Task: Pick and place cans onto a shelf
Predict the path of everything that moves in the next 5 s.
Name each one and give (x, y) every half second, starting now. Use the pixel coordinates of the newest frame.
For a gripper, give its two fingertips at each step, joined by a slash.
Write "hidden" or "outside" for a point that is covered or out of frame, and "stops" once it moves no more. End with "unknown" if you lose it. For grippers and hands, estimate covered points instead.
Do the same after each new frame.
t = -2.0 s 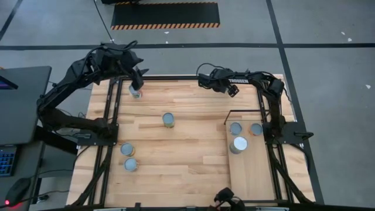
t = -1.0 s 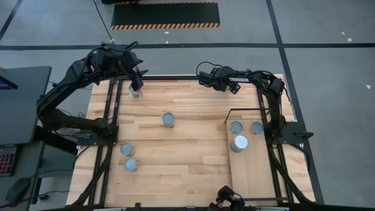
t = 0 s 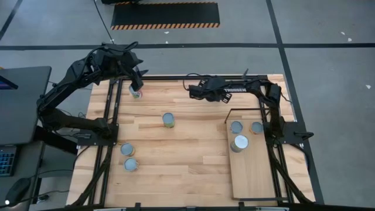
tall yellow can: hidden hidden hidden (204, 84) (204, 84) (207, 86) (204, 78) (205, 89) (225, 121) (248, 157) (257, 179)
robot's left gripper: (143, 62)/(148, 71) (143, 62)/(148, 70) (144, 61)/(148, 70) (144, 61)/(148, 70) (143, 61)/(148, 70) (143, 61)/(148, 70) (143, 64)/(148, 73) (142, 69)/(145, 78) (159, 84)/(159, 93) (167, 97)/(167, 107) (167, 96)/(166, 107)
robot's right gripper: (213, 85)/(222, 90) (209, 85)/(218, 90) (203, 79)/(210, 87) (202, 74)/(207, 84) (201, 76)/(206, 88) (199, 81)/(204, 92) (196, 77)/(203, 86) (197, 93)/(207, 96) (241, 168)/(252, 163) (264, 182)/(276, 174) (256, 191)/(268, 182)

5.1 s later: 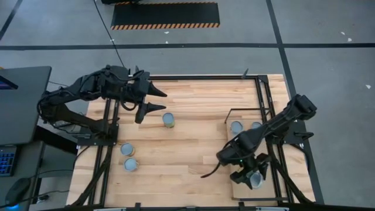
tall yellow can: (254, 179) (250, 179) (247, 179) (250, 181) (248, 180) (246, 179) (246, 178) (245, 178) hidden hidden (257, 162)
robot's right gripper: (253, 190)/(265, 181) (245, 188)/(258, 180) (244, 189)/(256, 181) (248, 191)/(259, 183) (246, 191)/(258, 183) (246, 191)/(259, 182) (237, 185)/(242, 175) (244, 178)/(244, 178) (243, 181)/(243, 181) (248, 173)/(248, 173) (255, 153)/(255, 153)

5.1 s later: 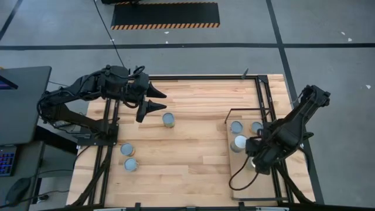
tall yellow can: (257, 162) hidden hidden hidden (259, 146) stops
robot's right gripper: (255, 155)/(255, 155) (257, 165)/(257, 165) (262, 158)/(262, 158) (264, 144)/(264, 144) (261, 141)/(261, 141) (264, 142)/(264, 142) stops

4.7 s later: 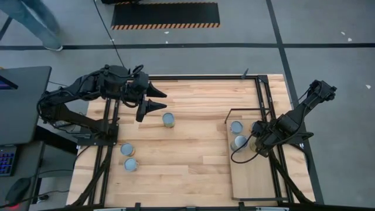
green-labelled can: (169, 120) (169, 120) (169, 120) (169, 120) (169, 120) (169, 120) (169, 120) (169, 120) (169, 120) (169, 120) (190, 129)
robot's left gripper: (167, 97)/(167, 106) (167, 97)/(167, 106) (167, 97)/(167, 106) (167, 97)/(167, 106) (166, 97)/(166, 107) (153, 97)/(154, 106) (138, 97)/(138, 106) (136, 97)/(136, 107) (136, 97)/(136, 107) (136, 94)/(137, 104) (145, 82)/(146, 92)
robot's right gripper: (263, 141)/(263, 141) (264, 142)/(264, 142) (265, 141)/(266, 141) (265, 142)/(265, 142) (258, 138)/(258, 138) (200, 116)/(200, 115) (162, 117)/(165, 105) (162, 123)/(165, 109) (166, 125)/(169, 112) (166, 123)/(168, 113) (190, 136)/(189, 124)

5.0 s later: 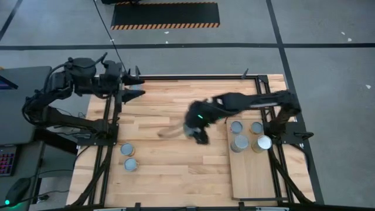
green-labelled can: (190, 129) (221, 150) (227, 159) (234, 157) (244, 159) (245, 162) (245, 164) (243, 165) (243, 166) (243, 166) hidden
robot's left gripper: (145, 82)/(146, 92) (171, 91)/(172, 99) (181, 99)/(180, 107) (180, 109)/(178, 118) (177, 124)/(174, 134) (177, 122)/(174, 132) (178, 120)/(175, 130) (177, 122)/(174, 133) (177, 123)/(174, 134) (176, 128)/(172, 139) (176, 128)/(172, 139)
robot's right gripper: (190, 136)/(189, 124) (235, 172)/(229, 156) (226, 158)/(230, 151) (229, 155)/(238, 149) (243, 158)/(254, 153) (239, 164)/(250, 158) (247, 172)/(253, 157) (256, 173)/(247, 163) (247, 164)/(247, 163) (247, 167)/(246, 167) (245, 172)/(245, 172)

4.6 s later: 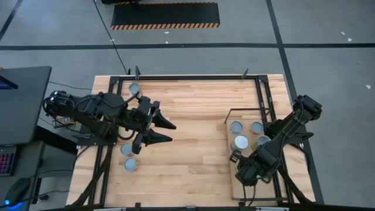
robot's right gripper: (246, 170)/(246, 170) (244, 173)/(244, 173) (236, 168)/(236, 168) (247, 160)/(247, 160) (243, 172)/(243, 171) (243, 172)/(243, 172) (250, 166)/(250, 166) (250, 169)/(250, 169) (257, 161)/(257, 161) (266, 166)/(266, 165) (264, 168)/(264, 168)

